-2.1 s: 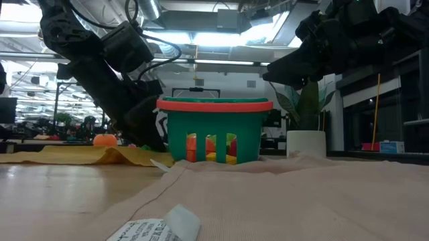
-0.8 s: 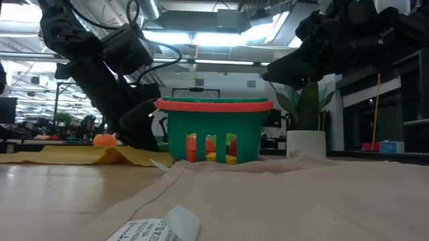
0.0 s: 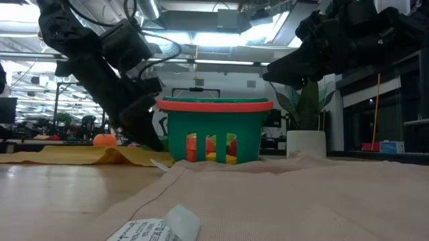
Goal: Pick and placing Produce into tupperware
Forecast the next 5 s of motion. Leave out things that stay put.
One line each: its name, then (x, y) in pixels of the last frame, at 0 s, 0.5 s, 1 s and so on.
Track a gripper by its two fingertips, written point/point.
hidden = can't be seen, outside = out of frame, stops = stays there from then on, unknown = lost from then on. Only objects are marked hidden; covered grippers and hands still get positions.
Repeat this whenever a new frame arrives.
green toy cucumber: (160, 143) (155, 130) (152, 112) (164, 84) (169, 64) (181, 59) (203, 58) (216, 67) (216, 77) hidden hidden
robot's left gripper: (157, 150)/(161, 150) (149, 135)/(152, 135) (142, 116)/(145, 116) (162, 91)/(163, 89) (164, 68)/(161, 63) (165, 66)/(162, 60) (194, 69)/(192, 64) (213, 73)/(211, 67) (209, 84)/(206, 79) (208, 93)/(205, 88) (210, 116)/(207, 112)

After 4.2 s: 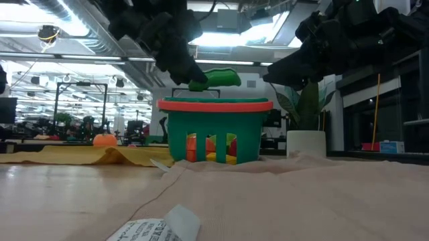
robot's left gripper: (207, 87)/(205, 82) (209, 105)/(206, 101) (215, 113)/(211, 108) (215, 77)/(212, 70) (159, 82)/(157, 78) (126, 86)/(123, 82) (125, 88)/(123, 86) (119, 96)/(119, 97) (114, 101)/(116, 104) stops

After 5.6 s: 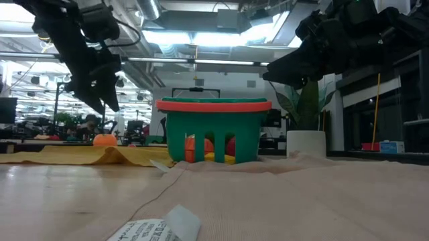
robot's left gripper: (104, 114)/(116, 111) (106, 110)/(118, 109) (105, 110)/(117, 109) (103, 120)/(115, 121) (100, 134)/(112, 137) (101, 138)/(112, 141) (102, 137)/(114, 141) (103, 138)/(114, 141) (102, 142)/(112, 145) (107, 142)/(117, 144) (103, 145)/(113, 147)

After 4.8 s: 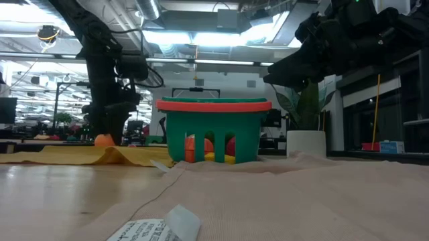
toy orange: (105, 143) (105, 143) (106, 143) (106, 143) (105, 143) (121, 129) (138, 115) (153, 97) (151, 65) (154, 54) (167, 51)
robot's left gripper: (107, 142)/(118, 144) (101, 148)/(111, 151) (99, 148)/(109, 152) (100, 149)/(109, 151) (100, 149)/(107, 151) (110, 130)/(116, 131) (138, 123)/(142, 121) (155, 107)/(155, 103) (155, 75)/(153, 66) (165, 60)/(156, 49) (176, 60)/(169, 48)

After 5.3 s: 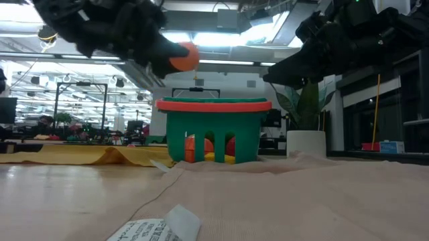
toy orange: (184, 56) (193, 60) (201, 69) (205, 87) hidden hidden hidden hidden hidden hidden hidden
robot's left gripper: (194, 67)/(188, 55) (208, 71)/(203, 60) (200, 79)/(197, 69) (205, 93)/(203, 84) (210, 123)/(209, 116) (210, 124)/(208, 118) (219, 92)/(216, 83) (189, 80)/(186, 72) (156, 92)/(153, 89) (169, 91)/(166, 91) (170, 102)/(170, 101)

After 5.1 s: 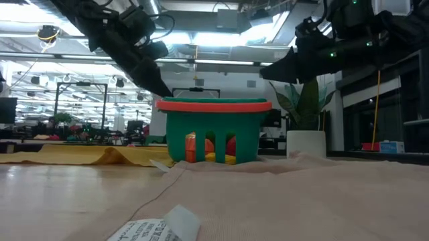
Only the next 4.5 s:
robot's left gripper: (172, 100)/(173, 99) (190, 84)/(191, 82) (197, 108)/(192, 108) (199, 123)/(192, 124) (197, 131)/(190, 131) (202, 129)/(198, 130) (203, 130)/(199, 130) (193, 137)/(187, 137) (197, 137)/(189, 138) (193, 146)/(184, 149)
robot's right gripper: (261, 72)/(264, 76) (260, 59)/(263, 69) stops

